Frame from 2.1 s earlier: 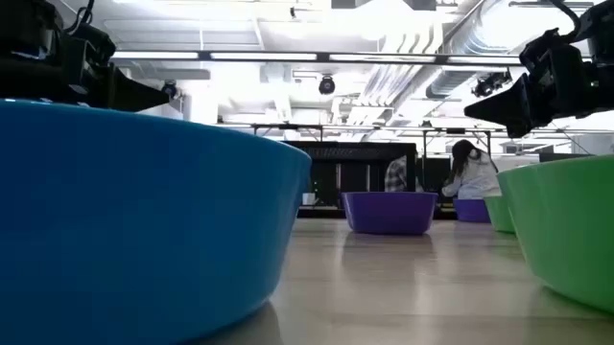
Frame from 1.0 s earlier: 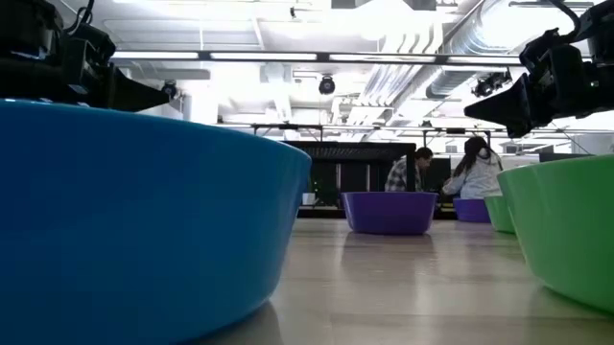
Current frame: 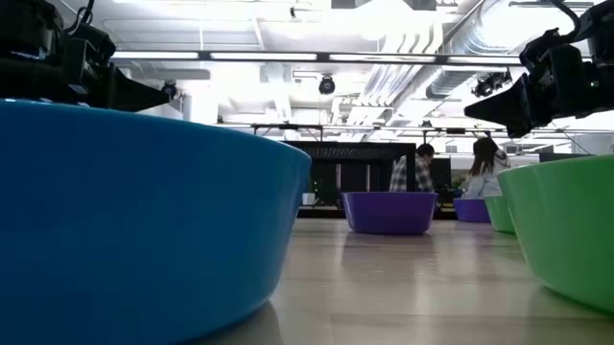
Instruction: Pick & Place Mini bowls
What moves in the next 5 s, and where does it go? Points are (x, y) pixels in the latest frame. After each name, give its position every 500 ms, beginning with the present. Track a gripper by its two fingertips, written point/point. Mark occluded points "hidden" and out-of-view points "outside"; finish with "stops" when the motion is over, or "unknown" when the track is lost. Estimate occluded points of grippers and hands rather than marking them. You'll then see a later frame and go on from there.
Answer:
green mini bowl: (523, 215) (523, 215) (523, 215) (523, 215) (523, 215) (523, 215) (523, 215) (490, 158) (457, 101) (387, 95) (374, 126)
robot's right gripper: (464, 113)/(464, 113) (462, 84)/(462, 84) (470, 40)/(470, 40) (455, 66)/(455, 66) (448, 115)/(448, 116) (497, 161)/(501, 165) (513, 214)/(523, 213) (515, 222)/(517, 222) (449, 96)/(449, 96) (375, 92)/(375, 92) (366, 131)/(366, 131)

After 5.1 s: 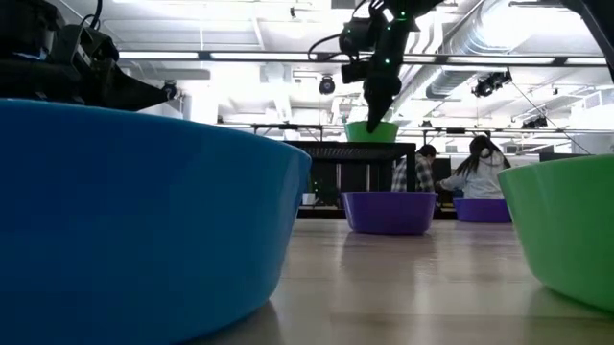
robot's left gripper: (166, 100)/(166, 100) (166, 101)/(166, 101) (166, 101)/(166, 100) (166, 101)/(166, 100) (166, 101)/(166, 100) (166, 99)/(165, 99) (165, 100)/(165, 100) (167, 101)/(167, 100) (187, 95)/(187, 94) (217, 82)/(217, 82) (221, 122)/(221, 122)
robot's right gripper: (368, 133)/(368, 133) (364, 139)/(363, 139) (364, 141)/(363, 141) (362, 140)/(361, 140) (362, 141)/(362, 140) (356, 120)/(356, 118) (358, 81)/(358, 81) (399, 76)/(399, 76) (414, 82)/(414, 82) stops

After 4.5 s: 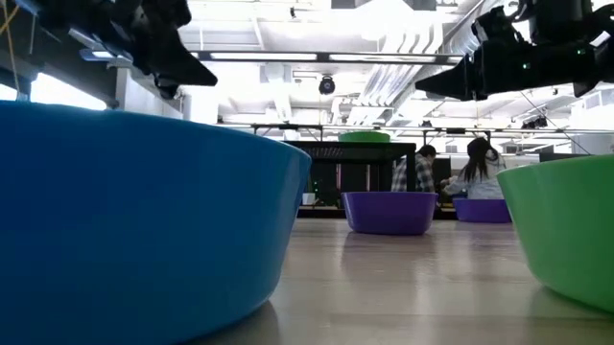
blue mini bowl: hidden hidden hidden hidden hidden (261, 84) (274, 111) (283, 127) (286, 135) (287, 138) (288, 140)
robot's left gripper: (217, 82)/(217, 82) (221, 122)/(221, 122) (237, 166)/(234, 161) (223, 224)/(218, 225) (222, 184)/(222, 184) (270, 70)/(270, 70) (286, 117)/(286, 117) (292, 132)/(292, 132) (294, 147)/(294, 147) (290, 147)/(291, 148) (288, 145)/(290, 147)

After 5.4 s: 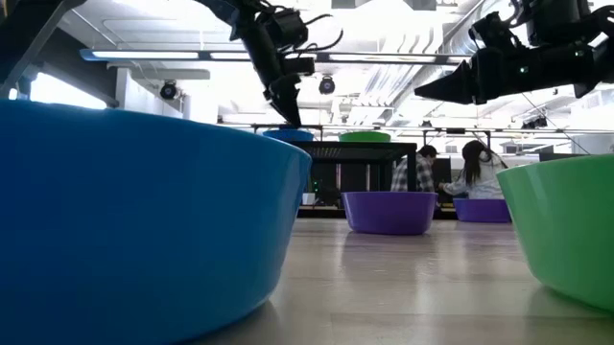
green mini bowl: (365, 141) (365, 141) (365, 141) (365, 141) (360, 141) (353, 140) stops
robot's left gripper: (297, 127)/(300, 127) (286, 97)/(287, 97) (254, 95)/(254, 95) (250, 100)/(250, 100) (251, 100)/(251, 100) (250, 101)/(250, 101) (251, 110)/(251, 110) (256, 99)/(256, 99) (231, 116)/(231, 116) stops
robot's right gripper: (414, 92)/(414, 92) (414, 92)/(414, 92) (405, 121)/(405, 121) (395, 148)/(395, 148) (385, 142)/(385, 142) (378, 139)/(378, 139) (388, 107)/(388, 107) (412, 94)/(412, 94) (434, 98)/(434, 98) (435, 120)/(433, 122) (413, 181)/(401, 177)

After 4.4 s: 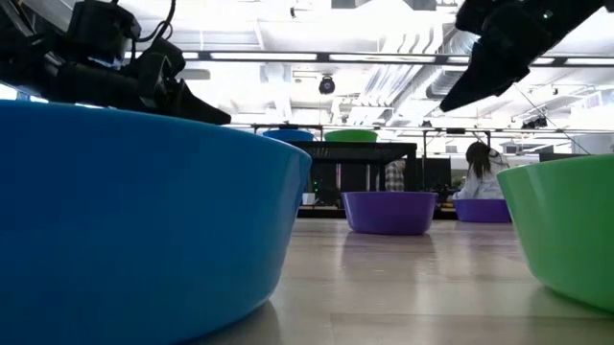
purple mini bowl: (390, 213) (388, 213) (386, 213) (390, 212) (390, 212) (388, 190) (338, 101) (322, 107) (321, 119) (321, 124) (320, 128)
robot's right gripper: (439, 109)/(439, 112) (416, 170)/(404, 167) (412, 212)/(406, 208) (408, 217)/(404, 215) (405, 216)/(404, 215) (411, 196)/(411, 196) (345, 91)/(345, 91) (327, 107)/(327, 107) (325, 118)/(325, 118) (323, 128)/(323, 128) (325, 129)/(323, 128)

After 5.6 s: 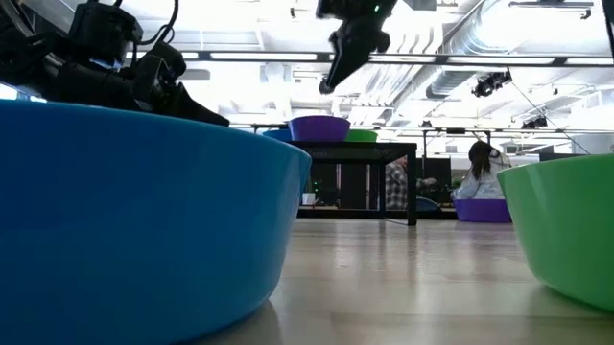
light green mini bowl: hidden hidden hidden hidden hidden hidden hidden hidden (187, 144) (292, 152) (316, 173)
robot's left gripper: (229, 123)/(229, 123) (229, 123)/(229, 123) (225, 135)/(225, 135) (235, 117)/(235, 117) (240, 121)/(240, 121) (180, 127)/(180, 124) (88, 185)/(72, 184) (67, 216)/(64, 217) (193, 143)/(193, 143) (305, 155)/(305, 155) (325, 185)/(325, 185)
robot's right gripper: (330, 85)/(328, 85) (358, 67)/(357, 67) (403, 61)/(403, 61) (413, 66)/(413, 66) (422, 78)/(422, 78) (423, 80)/(423, 80) stops

